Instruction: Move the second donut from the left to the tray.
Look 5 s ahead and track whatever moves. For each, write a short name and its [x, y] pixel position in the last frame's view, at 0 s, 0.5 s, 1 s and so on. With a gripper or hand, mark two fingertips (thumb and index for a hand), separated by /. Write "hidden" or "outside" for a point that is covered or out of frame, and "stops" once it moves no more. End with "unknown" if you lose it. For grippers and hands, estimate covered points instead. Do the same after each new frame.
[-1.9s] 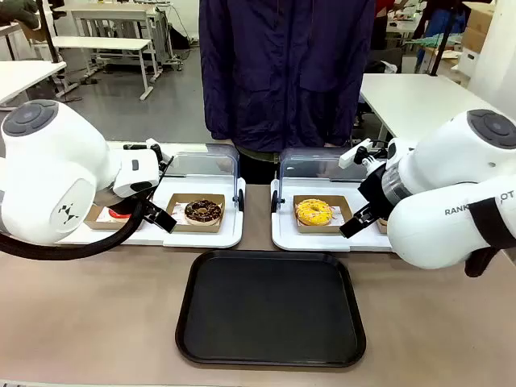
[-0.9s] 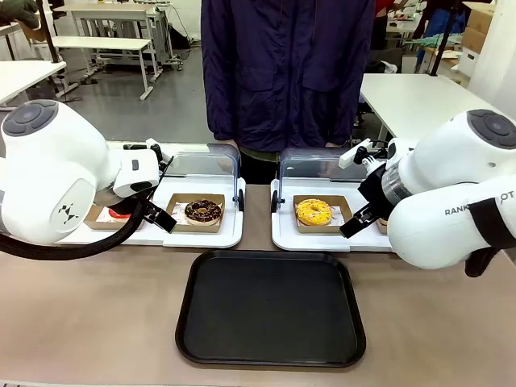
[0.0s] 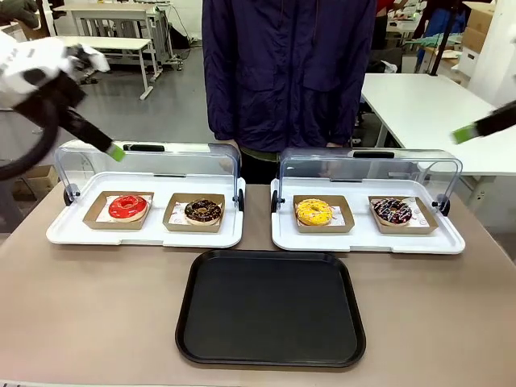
robot's left gripper: [121, 158]/[103, 143] [61, 145]/[57, 132] [29, 145]/[30, 134] [26, 150]/[25, 138] stops
robot's right gripper: [484, 130]/[461, 139] outside outside outside outside stops

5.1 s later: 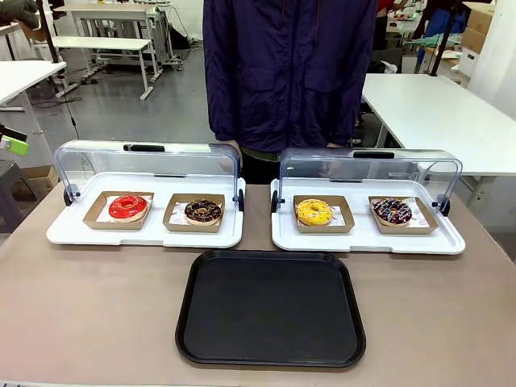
hand on the left: [241, 165]/[232, 173] [241, 165]/[233, 173] [241, 165]/[233, 173] [242, 165]/[233, 173] [232, 140]/[229, 151] [222, 120]/[221, 134] [209, 126]/[204, 145] [205, 127]/[201, 150] [203, 127]/[200, 151] [204, 126]/[200, 151] [207, 122]/[201, 151]
hand on the right: [324, 169]/[331, 176] [324, 169]/[331, 176] [324, 169]/[331, 176] [324, 169]/[331, 176] [324, 170]/[330, 177] [323, 170]/[329, 177] [321, 169]/[328, 177] [310, 166]/[316, 173] [300, 163]/[305, 170] [308, 164]/[314, 172] [326, 170]/[332, 177]
robot's left gripper: [25, 150]/[25, 139] [25, 150]/[25, 139] [25, 150]/[25, 139] [25, 150]/[25, 139] [25, 150]/[25, 139] [25, 150]/[25, 139] [25, 150]/[25, 139] [25, 150]/[25, 139] [25, 150]/[25, 139] [25, 150]/[25, 139] [66, 141]/[69, 123]

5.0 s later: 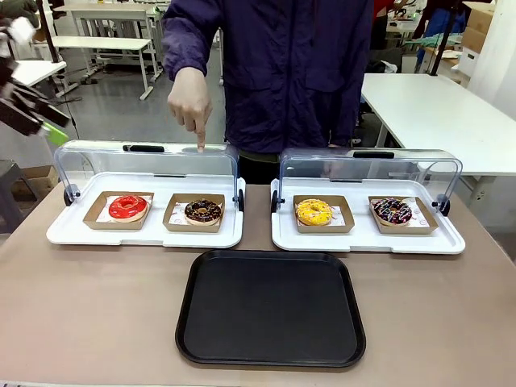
hand on the left: [207, 122]/[201, 151] [209, 122]/[202, 150] [206, 119]/[201, 150] [204, 119]/[201, 150] [204, 119]/[201, 150] [204, 119]/[201, 150] [204, 119]/[201, 150] [204, 119]/[201, 151] [204, 119]/[202, 151] [205, 119]/[202, 150] [217, 134]/[212, 157]
robot's left gripper: [66, 141]/[69, 123] [126, 189]/[141, 162] [151, 226]/[165, 199] [154, 225]/[167, 198] [158, 231]/[170, 205] [164, 235]/[175, 209] [167, 236]/[178, 211] [167, 238]/[178, 213] [173, 232]/[177, 223] [174, 230]/[175, 228] [173, 229]/[174, 228]

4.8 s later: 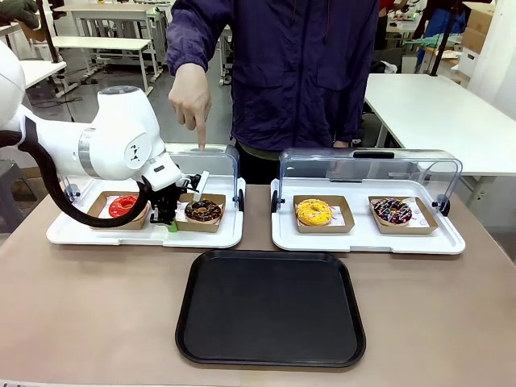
chocolate donut in cardboard box: [198, 212] [200, 208] [199, 184] [191, 192] [190, 203] [192, 211] [231, 228] [261, 253] [268, 272] [269, 285] [269, 288]
hand on the left: [206, 119]/[202, 149] [234, 157]/[227, 169] [241, 163]/[233, 171] [242, 165]/[234, 172] stops
robot's left gripper: [173, 229]/[174, 229] [175, 227]/[175, 227] [174, 197]/[174, 197] [164, 211]/[164, 211] [158, 229]/[158, 228] [157, 233]/[158, 232] [203, 251]/[203, 250] [235, 282]/[235, 281] [240, 298]/[240, 297] [241, 315]/[241, 314] [238, 331]/[243, 295]

